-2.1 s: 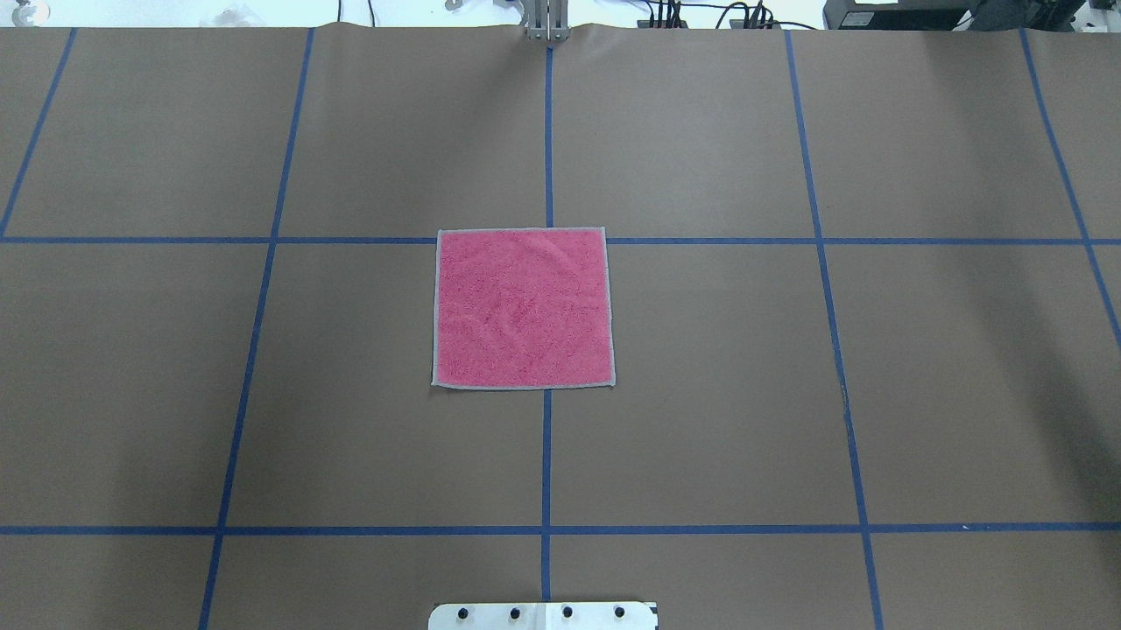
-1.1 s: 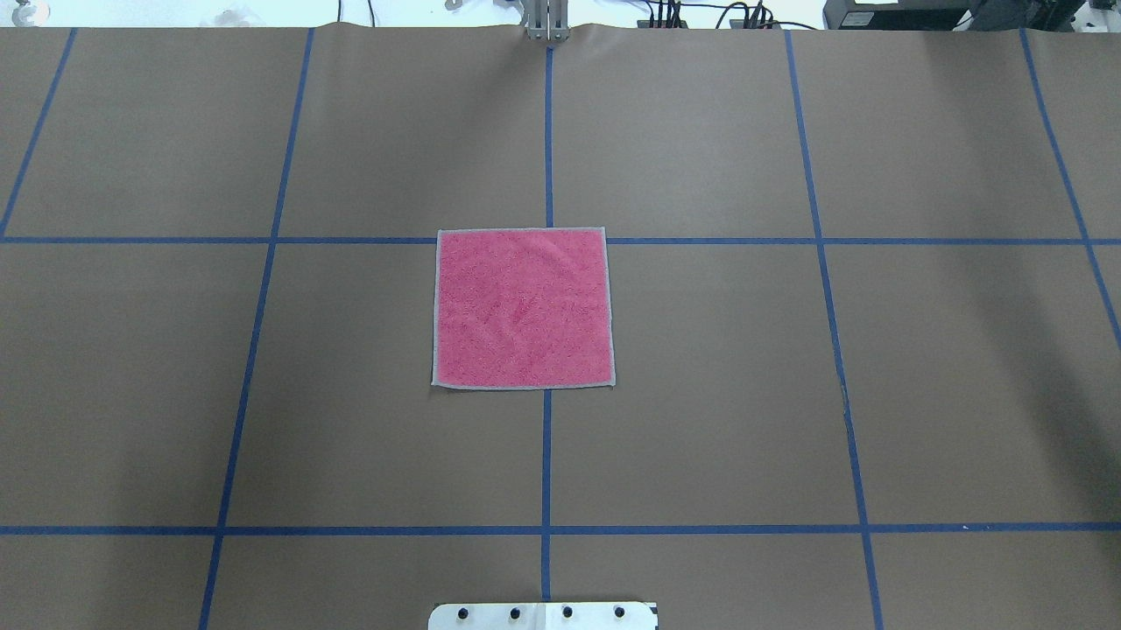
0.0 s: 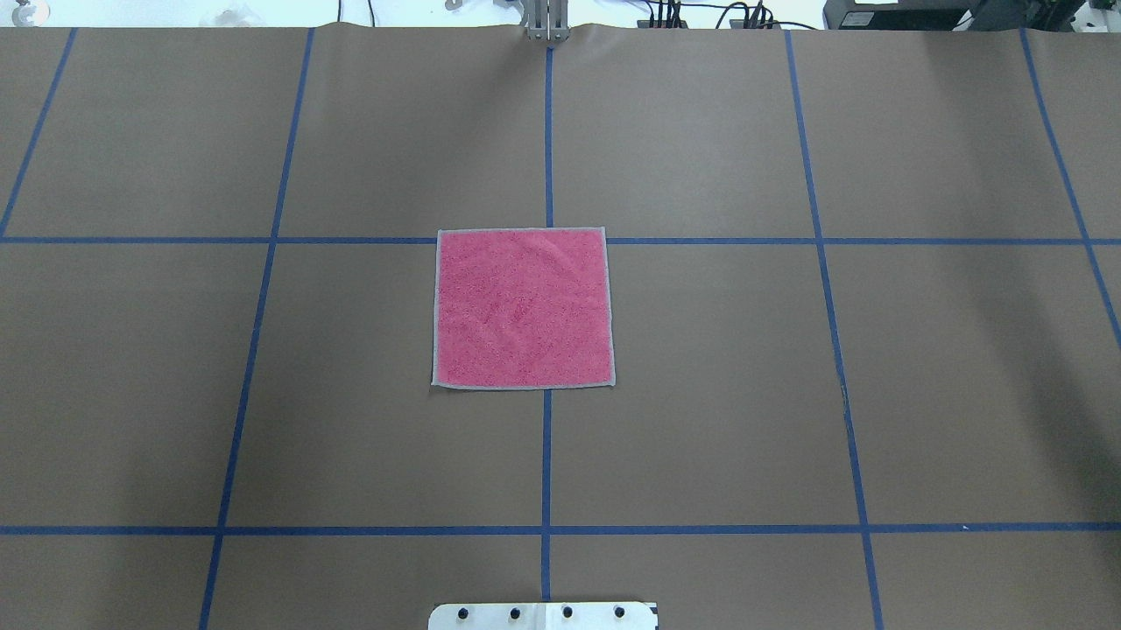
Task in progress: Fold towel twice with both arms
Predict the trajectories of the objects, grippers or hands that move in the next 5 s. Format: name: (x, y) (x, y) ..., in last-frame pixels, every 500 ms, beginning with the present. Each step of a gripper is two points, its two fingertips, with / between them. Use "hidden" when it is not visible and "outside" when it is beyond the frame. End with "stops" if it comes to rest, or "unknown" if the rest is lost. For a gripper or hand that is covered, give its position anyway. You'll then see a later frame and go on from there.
robot's left gripper: outside outside outside/(12, 242) (120, 267)/(190, 240) (230, 305)/(298, 279) (259, 317)/(327, 290) (263, 317)/(331, 291) stops
robot's right gripper: outside (1101, 243)/outside (954, 243)/(1014, 260) (793, 281)/(850, 309) (640, 341)/(695, 376) (585, 356)/(634, 390) (592, 361)/(631, 389) (588, 361)/(624, 386) (588, 362)/(619, 384) (594, 367)/(609, 378) (602, 371)/(602, 371)

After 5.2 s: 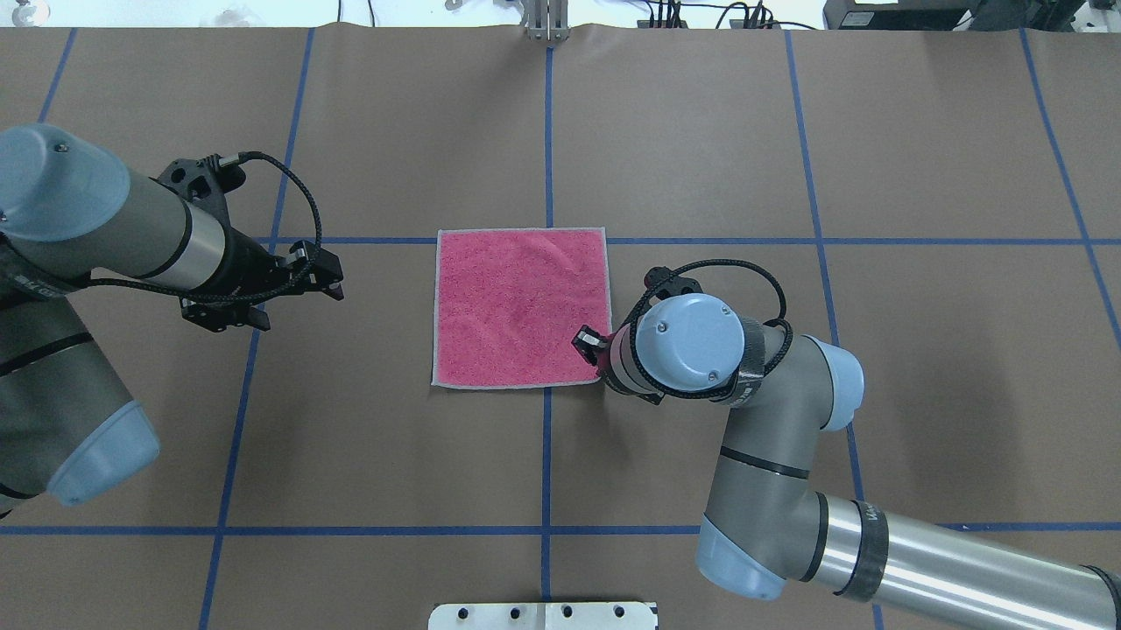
pink and gray towel: (524, 308) (530, 319) (540, 331) (540, 333) (541, 334) (542, 334) (542, 334) (543, 334) (544, 333) (546, 314) (546, 300)
robot's left gripper: (281, 325)/(348, 297) (307, 332)/(373, 302) (358, 346)/(421, 314) (401, 387)/(461, 355) (425, 409)/(476, 379) (434, 413)/(469, 393) (440, 414)/(469, 397) (452, 407)/(458, 404) (464, 400)/(464, 400) (477, 353)/(477, 353) (481, 290)/(482, 290)
robot's right gripper: (605, 371)/(605, 371) (610, 381)/(610, 381) (614, 401)/(614, 401) (615, 405)/(615, 405) (614, 405)/(614, 405) (614, 405)/(615, 405) (615, 405)/(615, 405) (616, 402)/(617, 403) (620, 392)/(620, 392) (631, 349)/(631, 349) (613, 299)/(614, 299)

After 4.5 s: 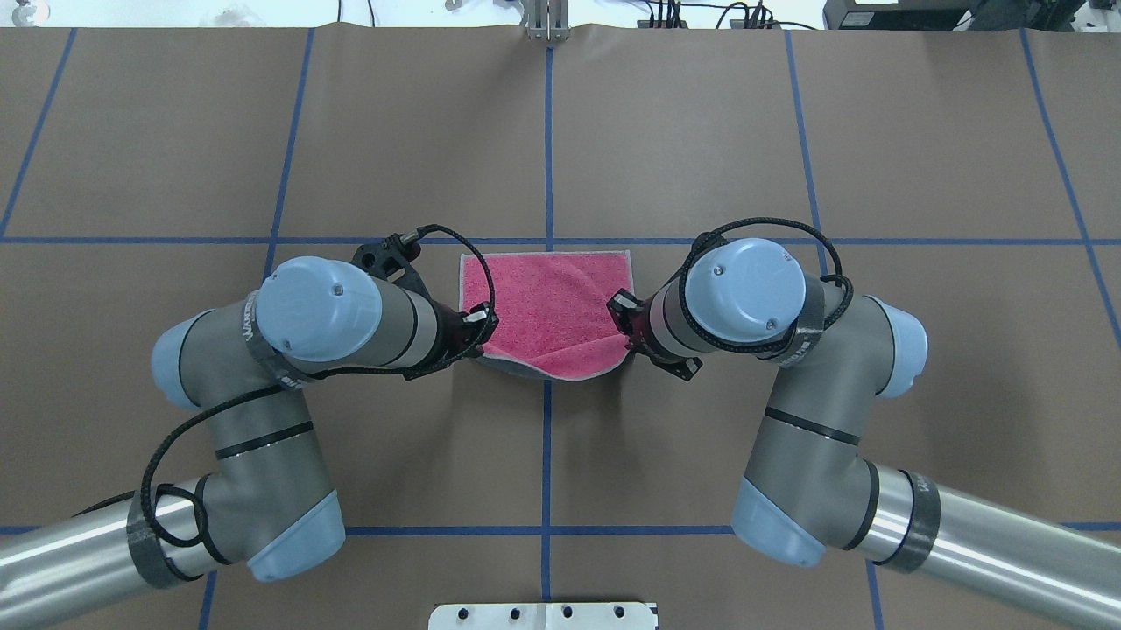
pink and gray towel: (546, 313) (546, 299) (545, 293) (545, 290) stops
robot's left gripper: (477, 351)/(478, 351) (481, 289)/(481, 289) (467, 273)/(467, 273) (471, 265)/(471, 265) (469, 265)/(469, 265) (465, 260)/(465, 259) (436, 262)/(471, 236) (426, 262)/(475, 223) stops
robot's right gripper: (631, 347)/(631, 348) (613, 298)/(613, 298) (610, 274)/(610, 274) (611, 257)/(611, 257) (603, 250)/(603, 250) (606, 244)/(607, 245) (602, 214)/(625, 240) (604, 203)/(646, 251) (607, 257)/(645, 303) (611, 284)/(637, 318) (617, 289)/(635, 314)

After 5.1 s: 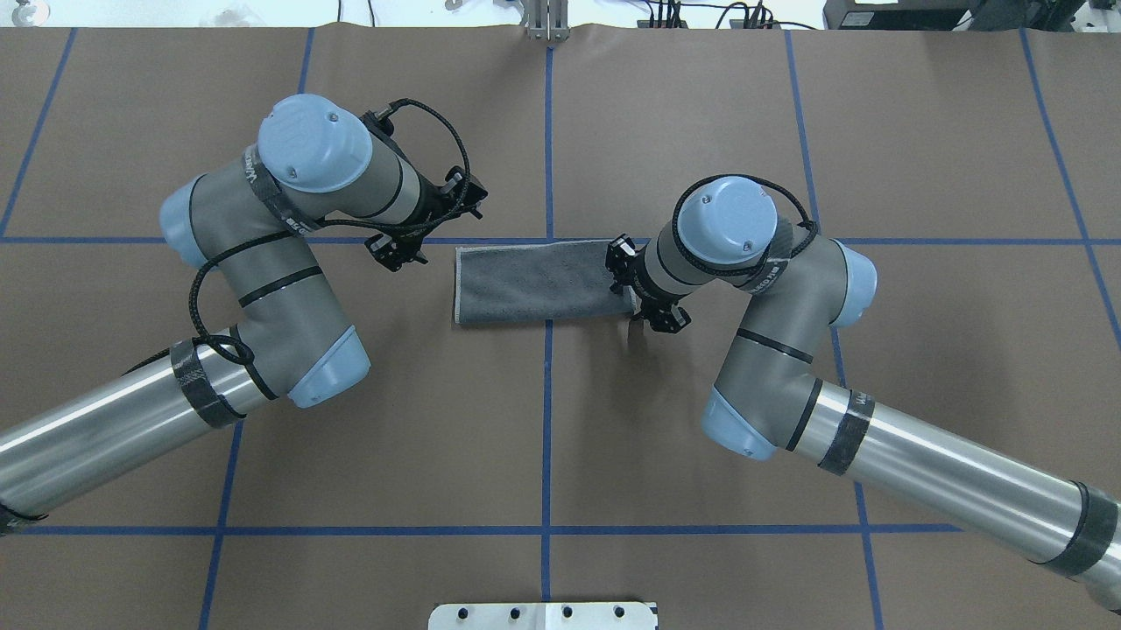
pink and gray towel: (545, 282) (544, 284) (544, 294) (532, 327) (527, 345) (510, 367) (503, 379) stops
robot's left gripper: (425, 258)/(475, 217) (426, 258)/(476, 218) (426, 258)/(476, 217) (426, 256)/(476, 215) (424, 258)/(475, 215) (421, 260)/(473, 218) (422, 263)/(474, 221) (414, 274)/(466, 231) (419, 344)/(470, 297) (430, 439)/(476, 392) (448, 489)/(488, 445)
robot's right gripper: (617, 290)/(635, 314) (626, 303)/(627, 304) (620, 325)/(621, 326) (591, 390)/(591, 391) (547, 429)/(547, 430) (508, 443)/(508, 444) (492, 446)/(493, 447) (492, 419)/(512, 455) (551, 327)/(585, 391) (616, 279)/(654, 336) (628, 274)/(667, 330)

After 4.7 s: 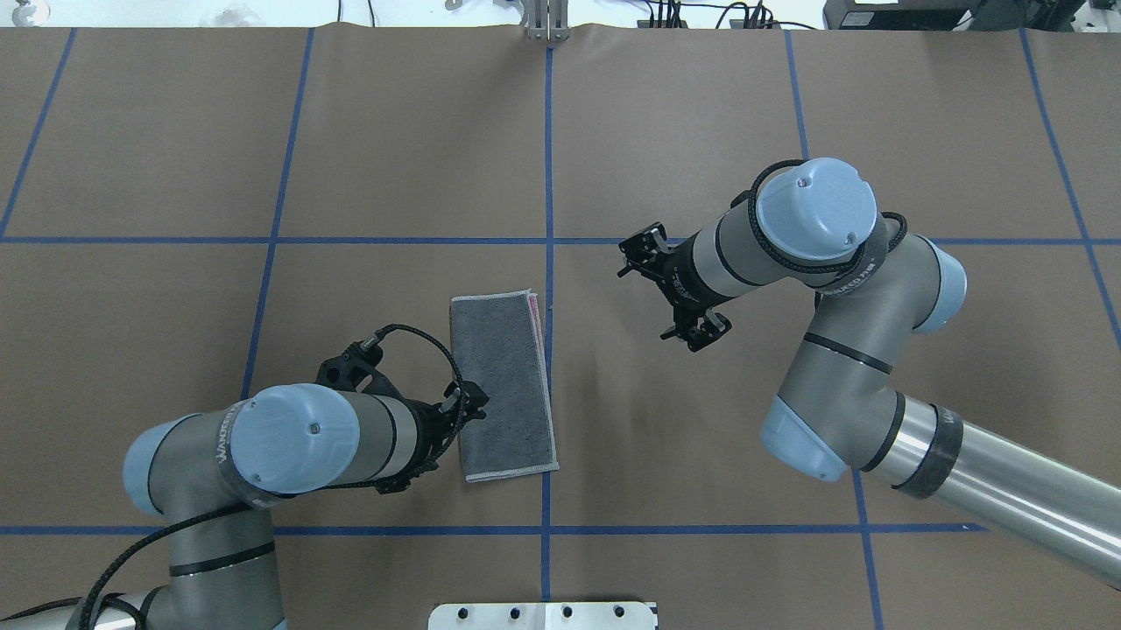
pink and gray towel: (503, 385) (503, 385) (503, 385) (503, 385) (503, 385) (499, 381) (497, 378) (495, 353) (499, 336) (505, 312) (514, 290)
robot's left gripper: (436, 458)/(480, 412) (454, 495)/(493, 453) (460, 493)/(491, 459) (463, 486)/(487, 461) (477, 471)/(477, 470) (474, 448)/(474, 447) (464, 430)/(465, 429) (449, 374)/(450, 373) (479, 336)/(480, 335) (496, 281)/(496, 280) (523, 253)/(524, 252)

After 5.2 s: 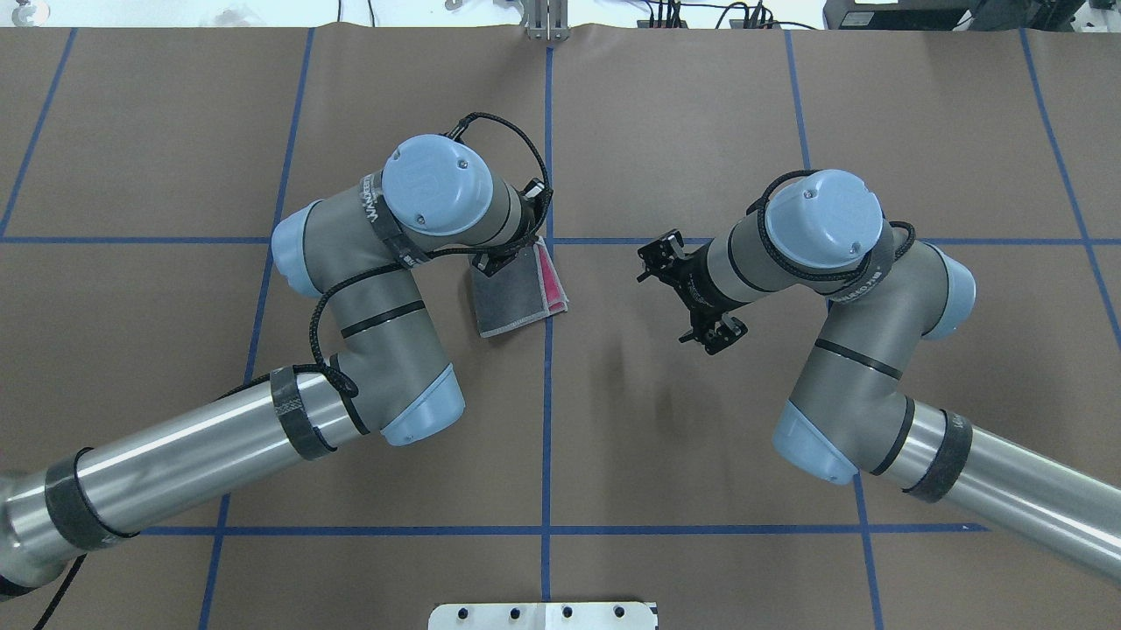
robot's left gripper: (529, 240)/(530, 239) (525, 221)/(526, 220) (536, 213)/(537, 212) (533, 213)/(560, 175) (487, 236)/(526, 181) (445, 245)/(484, 188) (437, 245)/(476, 188) stops
robot's right gripper: (643, 280)/(682, 335) (643, 280)/(681, 335) (644, 282)/(682, 336) (642, 283)/(680, 338) (608, 264)/(645, 318) (560, 243)/(596, 296) (540, 248)/(574, 292) (543, 252)/(573, 290) (543, 248)/(569, 281) (547, 257)/(557, 269) (553, 265)/(553, 266)

